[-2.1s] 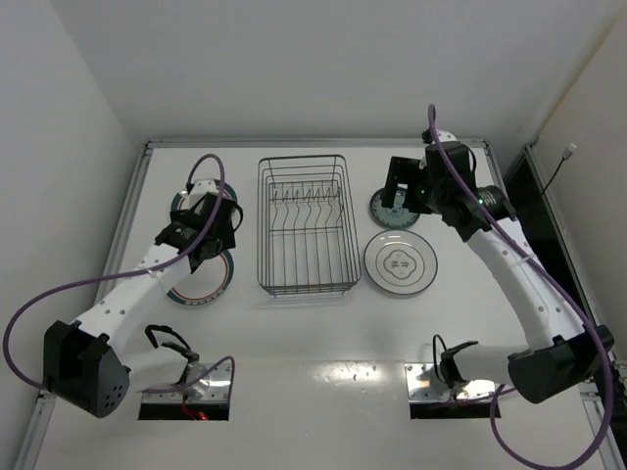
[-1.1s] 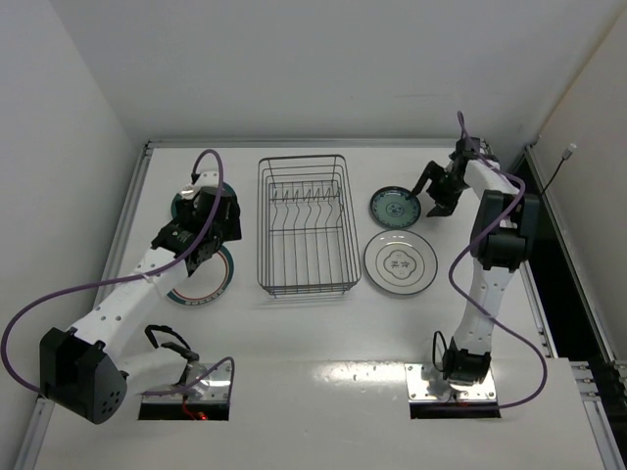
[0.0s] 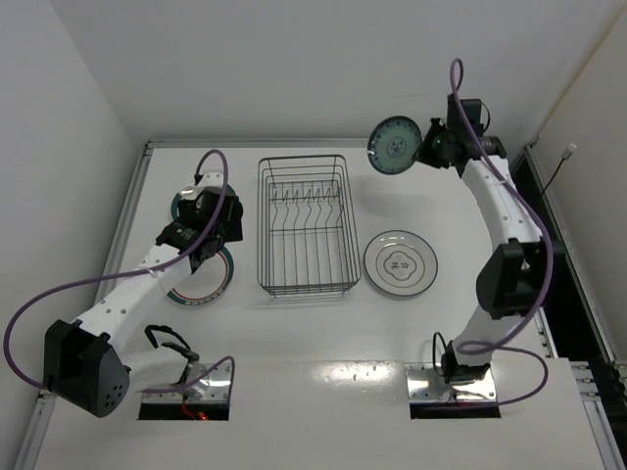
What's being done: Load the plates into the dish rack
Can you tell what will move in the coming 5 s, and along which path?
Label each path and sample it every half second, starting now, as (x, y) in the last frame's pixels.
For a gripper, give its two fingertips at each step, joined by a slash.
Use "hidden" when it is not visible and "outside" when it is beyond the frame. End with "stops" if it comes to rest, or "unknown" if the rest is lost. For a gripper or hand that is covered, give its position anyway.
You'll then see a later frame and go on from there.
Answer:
small teal patterned plate: (395, 145) (350, 165) (342, 179) (340, 183) (340, 182) (339, 185) (340, 179) (340, 178) (340, 183) (337, 189) (335, 198)
robot's right gripper: (416, 157)/(416, 157) (372, 171)/(372, 171) (357, 186)/(357, 186) (358, 189)/(358, 189) (359, 183)/(359, 183) (357, 190)/(357, 190) (357, 187)/(357, 187) (360, 181)/(360, 181) (357, 186)/(357, 186) (347, 195)/(347, 195) (345, 199)/(345, 199)

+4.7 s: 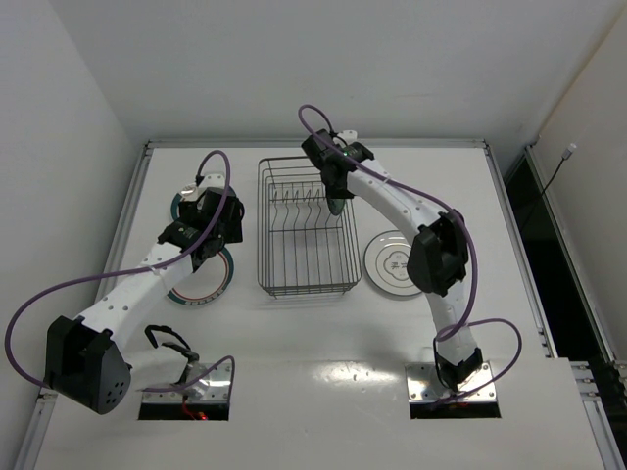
small teal patterned plate: (336, 191) (335, 203) (348, 200) (371, 212) (379, 198) (361, 188) (348, 192) (342, 194) (335, 201) (333, 207) (333, 207)
robot's right gripper: (345, 196)/(345, 196) (343, 207)/(343, 207) (346, 211)/(347, 211) (413, 214)/(413, 214) (407, 197)/(407, 197) (378, 179)/(378, 179) (372, 185)/(372, 185) (350, 188)/(350, 188) (342, 194)/(346, 194) (399, 192)/(404, 192) (434, 275)/(437, 279)

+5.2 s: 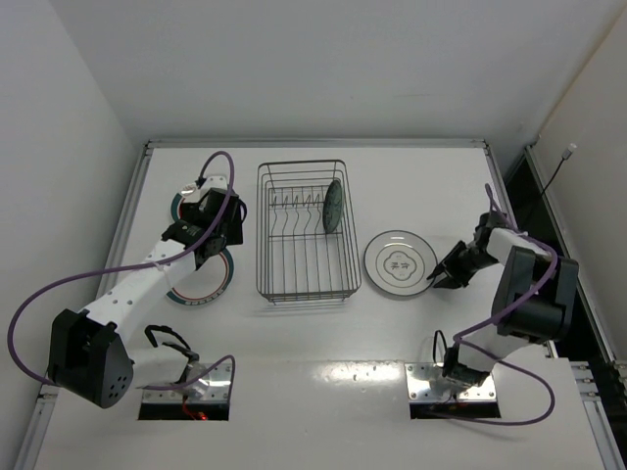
white plate with thin dark rim: (401, 262) (397, 258) (380, 173) (347, 190) (330, 186) (325, 195) (330, 186) (332, 193) (331, 206) (330, 202) (329, 201)
robot's right gripper: (429, 279)/(432, 284) (419, 281)/(420, 281) (411, 184)/(411, 184) (368, 182)/(368, 182) (349, 172)/(349, 172) (337, 183)/(337, 183) (344, 166)/(344, 166) (348, 173)/(348, 173) (335, 189)/(336, 188) (339, 183)/(352, 179) (358, 192)/(372, 188)

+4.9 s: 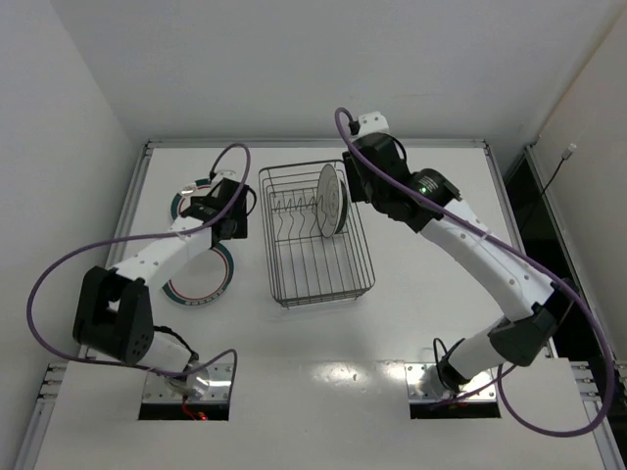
plate with green and red rim: (204, 208) (203, 206) (191, 212) (188, 216) (193, 211) (214, 173) (251, 157) (289, 166) (310, 181) (315, 188) (320, 202)
robot's left gripper: (203, 231)/(230, 230) (217, 227)/(239, 229) (223, 219)/(223, 219) (216, 219)/(216, 219) (201, 195)/(201, 195) (204, 158)/(204, 158) (240, 122)/(240, 122) (290, 139)/(290, 139) (302, 155)/(302, 155) (310, 160)/(310, 160) (316, 171)/(316, 171)
robot's right gripper: (358, 183)/(373, 180) (366, 206)/(380, 202) (373, 200)/(388, 196) (373, 195)/(388, 191) (364, 196)/(379, 192) (335, 207)/(350, 203) (362, 204)/(378, 201) (372, 218)/(388, 214) (376, 223)/(392, 218) stops

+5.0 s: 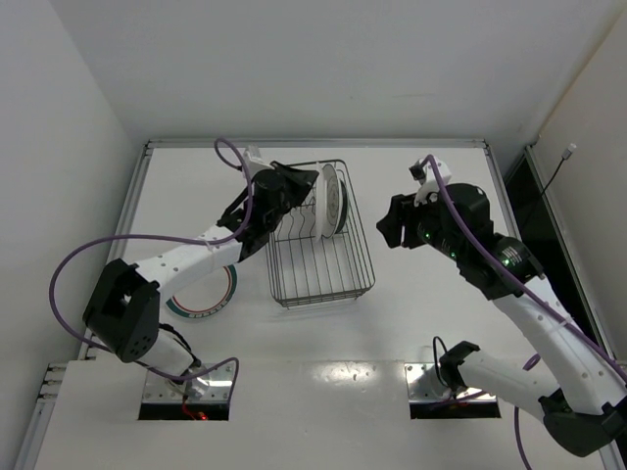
plate with green and red rim: (200, 283) (200, 283) (200, 283) (200, 283) (200, 283) (200, 283) (199, 285) (206, 264) (223, 190) (269, 161) (297, 179)
robot's left gripper: (316, 172)/(316, 172) (318, 180)/(318, 180) (315, 184)/(331, 169) (228, 173)/(264, 155) (209, 266)/(243, 260) (219, 285)/(247, 282) (231, 279)/(235, 279) (229, 263)/(231, 262) (230, 157)/(230, 157) (268, 137)/(268, 137) (287, 161)/(287, 161)
robot's right gripper: (379, 224)/(395, 219) (379, 227)/(395, 223) (376, 232)/(392, 227) (366, 234)/(381, 229) (356, 237)/(371, 233) (358, 236)/(372, 232) (358, 235)/(373, 231) (360, 236)/(375, 231) (362, 235)/(376, 230) (365, 235)/(379, 231) (371, 239)/(386, 234)

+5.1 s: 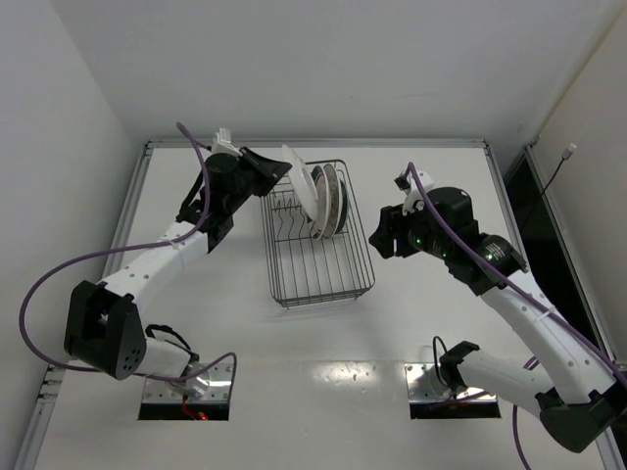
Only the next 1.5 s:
plate with green and red rim: (301, 183) (299, 194) (304, 198) (307, 202)
robot's left gripper: (288, 164)/(288, 164) (290, 175)/(290, 175) (301, 172)/(301, 172) (289, 171)/(313, 158)
robot's right gripper: (371, 239)/(386, 234) (371, 242)/(386, 236) (371, 242)/(386, 236) (369, 238)/(399, 231)

